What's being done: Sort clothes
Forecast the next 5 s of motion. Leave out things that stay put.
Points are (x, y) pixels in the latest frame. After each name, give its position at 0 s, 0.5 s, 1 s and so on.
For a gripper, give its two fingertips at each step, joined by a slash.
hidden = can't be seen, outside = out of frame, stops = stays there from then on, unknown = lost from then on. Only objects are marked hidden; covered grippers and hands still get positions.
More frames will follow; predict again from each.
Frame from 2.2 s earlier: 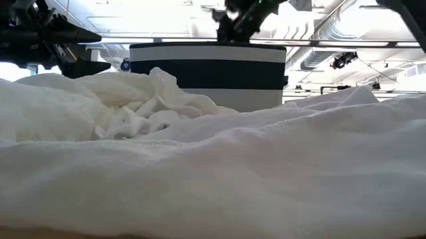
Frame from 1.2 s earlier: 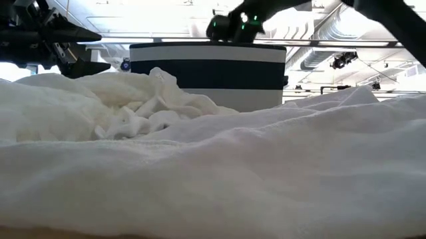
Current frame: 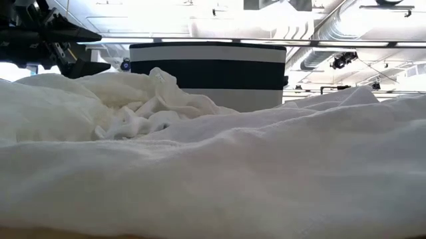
large white garment: (243, 174) (243, 174) (243, 174) (245, 171) (251, 162) (261, 152) (264, 149) (263, 151) stops
cream ruffled garment: (103, 121) (103, 121) (103, 121) (103, 121) (106, 123) (113, 127) (116, 129) stops
navy patterned garment: hidden hidden hidden hidden hidden (381, 23) (361, 27) (329, 33) (303, 37) stops
robot's right gripper: outside/(299, 0) (365, 95)/(374, 100) (311, 150)/(320, 154) (328, 166)/(329, 167) outside outside outside outside (356, 68)/(356, 71) (336, 49)/(338, 54) (309, 61)/(312, 76)

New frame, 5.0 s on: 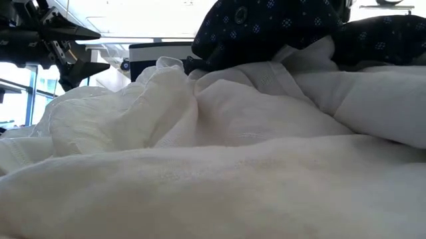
navy patterned garment: (303, 37) (301, 37) (310, 37) hidden (210, 23) hidden hidden hidden hidden hidden hidden
robot's right gripper: (309, 61)/(312, 76) (305, 169)/(307, 172) (275, 32)/(275, 33) outside (221, 2)/(221, 3) (236, 84)/(237, 84) (218, 53)/(224, 60) (201, 63)/(208, 70) (217, 139)/(225, 141) (217, 59)/(224, 65) (231, 106)/(240, 108)

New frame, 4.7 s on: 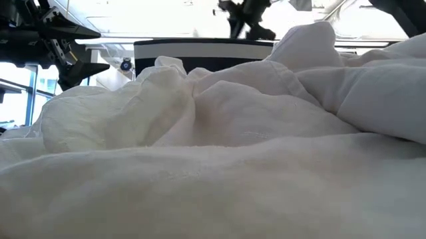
large white garment: (264, 150) (264, 150) (264, 150) (264, 150) (266, 149) (275, 146) (285, 143) (294, 142) (298, 146) (303, 150) (306, 153)
robot's right gripper: (232, 59)/(240, 64) (219, 127)/(229, 131) (217, 122)/(225, 126) (209, 38)/(215, 45) outside/(271, 6) (367, 125)/(386, 129) (366, 170)/(370, 171) (308, 7)/(308, 8) outside (312, 100)/(320, 108) (299, 169)/(303, 169)

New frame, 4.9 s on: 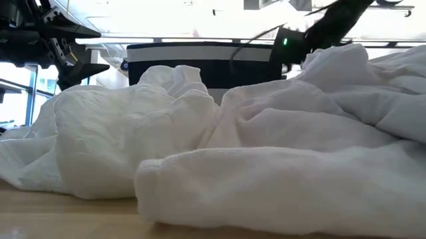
robot's left gripper: (111, 65)/(102, 35) (111, 65)/(102, 35) (111, 65)/(102, 35) (111, 65)/(102, 36) (111, 65)/(102, 35) (111, 65)/(101, 36) (111, 65)/(101, 36) (113, 42)/(105, 11) (99, 45)/(91, 22) (89, 43)/(103, 20) (20, 81)/(53, 81)
robot's right gripper: (295, 158)/(300, 159) (327, 176)/(327, 176) outside (237, 14)/(237, 14) (240, 51)/(247, 56) (226, 83)/(234, 89) (226, 101)/(233, 105) (228, 7)/(233, 16) outside/(239, 7) stops

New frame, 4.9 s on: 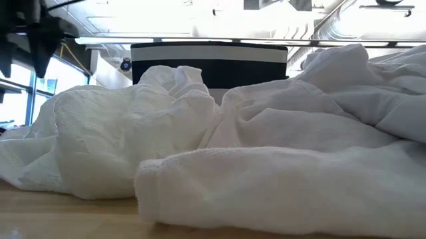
robot's left gripper: (12, 78)/(45, 78) (39, 104)/(67, 105) (30, 141)/(41, 143) (86, 20)/(87, 20) outside outside (175, 69)/(179, 67) (151, 33)/(159, 28) (82, 61)/(94, 60) (66, 127)/(79, 128) (84, 116)/(96, 115)
robot's right gripper: outside/(240, 8) outside/(240, 8) outside/(239, 7) outside/(238, 6) outside outside outside outside outside outside outside

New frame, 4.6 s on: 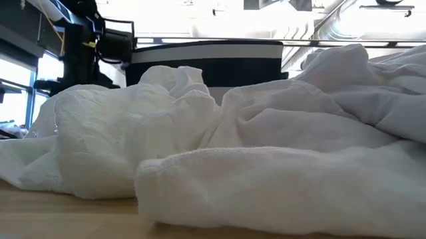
navy and white striped basket: (204, 87) (204, 87) (203, 87) (203, 86) (210, 87) (218, 88) (222, 88) stops
robot's left gripper: (69, 130)/(81, 132) (89, 106)/(101, 104) (42, 103)/(56, 104) (51, 110)/(65, 112) (65, 134)/(76, 138) (55, 154)/(56, 155) (71, 73)/(71, 73) outside outside (179, 42)/(183, 37) (162, 16)/(166, 5)
robot's right gripper: outside outside (252, 62)/(254, 65) (258, 51)/(262, 53) (256, 17)/(261, 23) (257, 8)/(262, 15) outside/(245, 2) outside outside outside outside

